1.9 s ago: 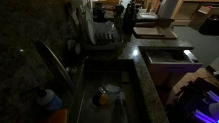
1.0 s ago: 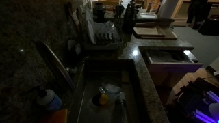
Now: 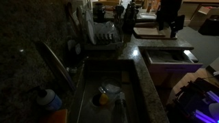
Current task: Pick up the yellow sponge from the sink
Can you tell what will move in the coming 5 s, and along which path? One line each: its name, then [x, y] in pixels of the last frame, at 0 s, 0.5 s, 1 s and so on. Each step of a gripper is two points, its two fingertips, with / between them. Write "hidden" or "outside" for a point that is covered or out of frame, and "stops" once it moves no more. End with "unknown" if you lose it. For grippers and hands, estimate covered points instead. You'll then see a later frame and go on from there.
black robot gripper: [160, 30]/[172, 38] [150, 30]/[158, 36] [146, 31]/[153, 38] [139, 32]/[144, 40] [135, 34]/[139, 42] [132, 34]/[136, 41] [124, 33]/[127, 40] [121, 32]/[124, 38] [118, 42]/[120, 49] [113, 63]/[115, 69] [112, 75]/[113, 82]

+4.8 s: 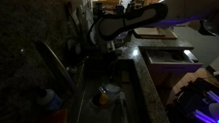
black robot gripper: [109, 75]/[112, 82] [116, 76]/[115, 83] [121, 82]/[115, 88] [127, 88]/[114, 93] [129, 85]/[117, 90] [131, 80]/[119, 85] [131, 78]/[119, 83] [130, 76]/[118, 81] [131, 76]/[118, 80] [131, 77]/[119, 79] [132, 77]/[120, 79]

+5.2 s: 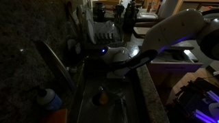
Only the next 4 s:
yellow sponge: [126, 77] [126, 77] hidden hidden hidden hidden [138, 70] stops
black robot gripper: [132, 78]/[120, 79] [130, 78]/[122, 79] [130, 75]/[122, 75] [131, 71]/[123, 70] [131, 67]/[124, 66] [137, 69]/[129, 67] [143, 71]/[135, 68] [153, 67]/[143, 63] [162, 64]/[151, 58]

